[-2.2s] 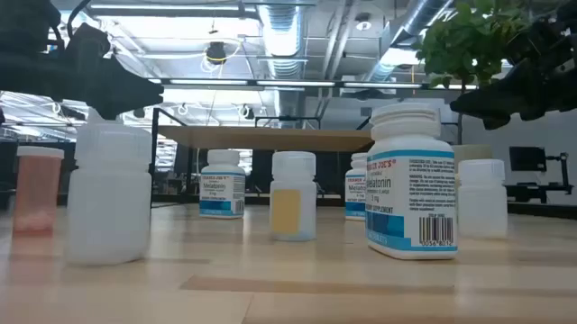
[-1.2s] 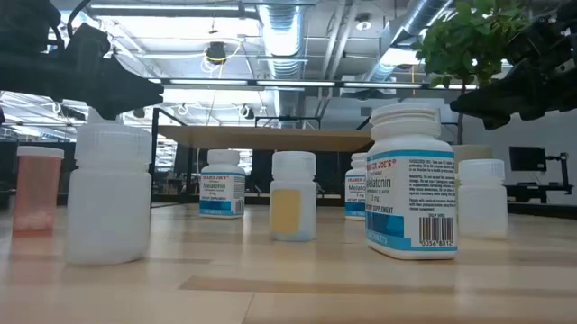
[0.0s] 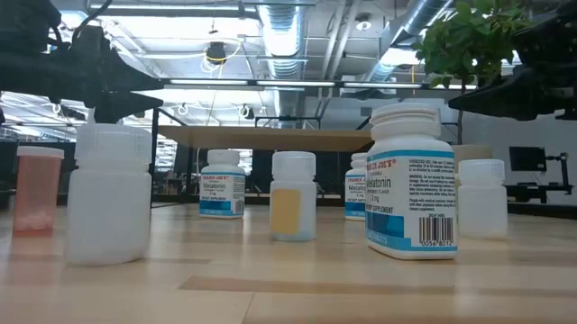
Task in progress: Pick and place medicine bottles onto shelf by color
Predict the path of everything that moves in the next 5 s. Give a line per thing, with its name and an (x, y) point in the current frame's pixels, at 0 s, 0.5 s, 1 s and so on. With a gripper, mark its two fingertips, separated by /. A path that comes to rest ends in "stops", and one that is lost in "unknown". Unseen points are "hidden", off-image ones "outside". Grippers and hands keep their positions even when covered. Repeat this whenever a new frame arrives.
robot's left gripper: (162, 105)/(163, 91) (162, 105)/(161, 90) (164, 94)/(159, 82) (161, 60)/(152, 43) (156, 21)/outside (157, 19)/outside (181, 43)/(171, 21) (190, 28)/(185, 10) (190, 31)/(185, 12) (190, 31)/(185, 12) (190, 36)/(185, 19)
robot's right gripper: (457, 108)/(449, 107) (453, 98)/(447, 104) (447, 69)/(441, 79) (455, 26)/(440, 51) outside/(439, 21) (449, 37)/(441, 56) (477, 120)/(467, 125) (469, 157)/(459, 158) (470, 192)/(459, 189) (462, 191)/(456, 189) (419, 146)/(415, 147)

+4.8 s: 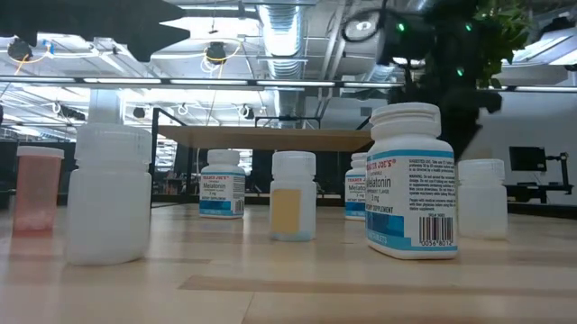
small yellow pill vial: hidden (349, 93) (326, 103) (325, 111) (332, 118) (335, 123) stops
robot's left gripper: (190, 34)/(185, 16) (190, 41)/(184, 24) (189, 49)/(183, 33) (188, 53)/(183, 38) (188, 53)/(183, 38) (188, 57)/(182, 42) (188, 58)/(182, 43) (186, 65)/(179, 50) stops
robot's right gripper: (443, 174)/(439, 174) (363, 94)/(362, 96) (319, 97)/(320, 97) (338, 119)/(340, 120) (336, 119)/(338, 121) (331, 115)/(333, 117) (342, 71)/(344, 77) outside/(408, 0) (445, 32)/(437, 51) (424, 106)/(419, 118) (388, 154)/(392, 160)

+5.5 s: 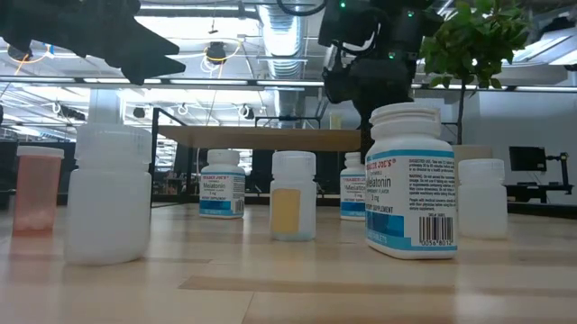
white and blue melatonin bottle: (361, 187) (354, 187) (351, 187) (316, 129) (282, 68) (288, 95) (289, 108) (289, 116) stops
robot's left gripper: (185, 68)/(179, 52) (185, 68)/(179, 53) (185, 68)/(179, 53) (185, 68)/(179, 52) (185, 67)/(179, 52) (185, 67)/(179, 52) (186, 66)/(179, 51) (186, 66)/(179, 51) (186, 66)/(179, 51) (187, 61)/(181, 47) (203, 67)/(197, 53)
robot's right gripper: (362, 163)/(369, 170) (353, 160)/(356, 167) (350, 160)/(351, 165) (311, 94)/(315, 105) (288, 46)/(293, 54) (296, 77)/(302, 82) (287, 97)/(293, 102) (286, 104)/(294, 109) (282, 96)/(290, 101) (310, 53)/(318, 64) (377, 21)/(384, 28)

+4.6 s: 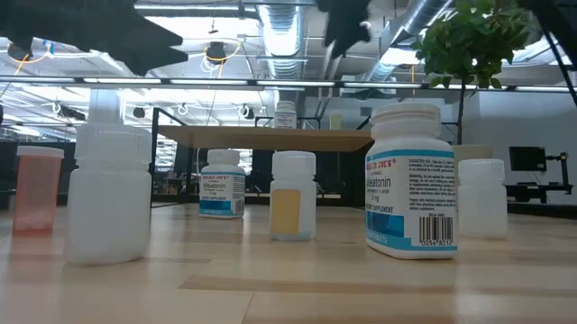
white and blue melatonin bottle: (223, 184) (223, 184) (223, 184) (223, 184) (223, 184) (245, 142) (276, 92) (278, 109) (286, 109) stops
robot's left gripper: (188, 56)/(182, 42) (205, 80)/(197, 69) (212, 129)/(192, 125) (233, 168)/(213, 171) (238, 169)/(220, 172) (264, 126)/(259, 125) (276, 70)/(276, 67) (289, 96)/(290, 94) (289, 100)/(289, 98) (286, 103)/(288, 101) (290, 89)/(292, 85)
robot's right gripper: (327, 46)/(336, 58) (396, 25)/(404, 32) (471, 59)/(482, 69) stops

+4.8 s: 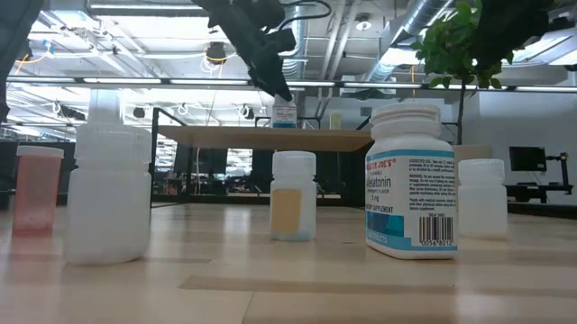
translucent blue pill vial: hidden hidden hidden hidden hidden hidden hidden hidden hidden (377, 14) (344, 89)
robot's left gripper: (287, 101)/(289, 99) (284, 73)/(285, 68) (273, 54)/(260, 38) (206, 61)/(187, 37) (156, 82)/(131, 60) (162, 74)/(141, 52) (171, 68)/(150, 47) stops
robot's right gripper: (471, 57)/(480, 68) (473, 57)/(482, 68) (499, 16)/(497, 44) (550, 80)/(526, 98) outside outside outside outside outside outside/(376, 11) (344, 83)/(347, 86)

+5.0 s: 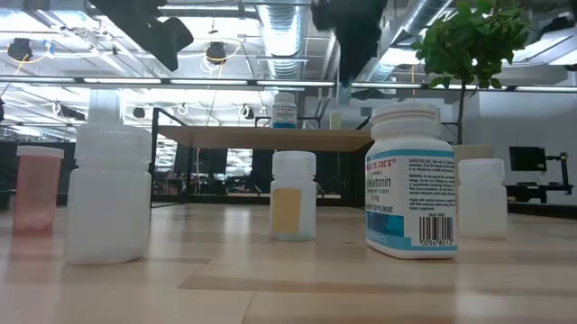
translucent blue pill vial: (344, 89) (345, 104) (344, 113) (343, 118) stops
robot's left gripper: (174, 68)/(150, 50) (176, 70)/(154, 54) (183, 66)/(163, 49) (183, 66)/(163, 49) (183, 66)/(163, 49) (183, 66)/(162, 50) (165, 68)/(140, 48) (183, 55)/(155, 33) (273, 103)/(241, 86) (296, 175)/(255, 170) (318, 169)/(285, 167)
robot's right gripper: (344, 83)/(347, 86) (343, 98)/(346, 101) (338, 106)/(342, 108) (339, 112)/(342, 114) (339, 113)/(343, 116) (336, 108)/(342, 111) (359, 70)/(366, 77) (428, 15)/(430, 29) (491, 24)/(491, 39) (503, 24)/(497, 42) (501, 22)/(495, 40)

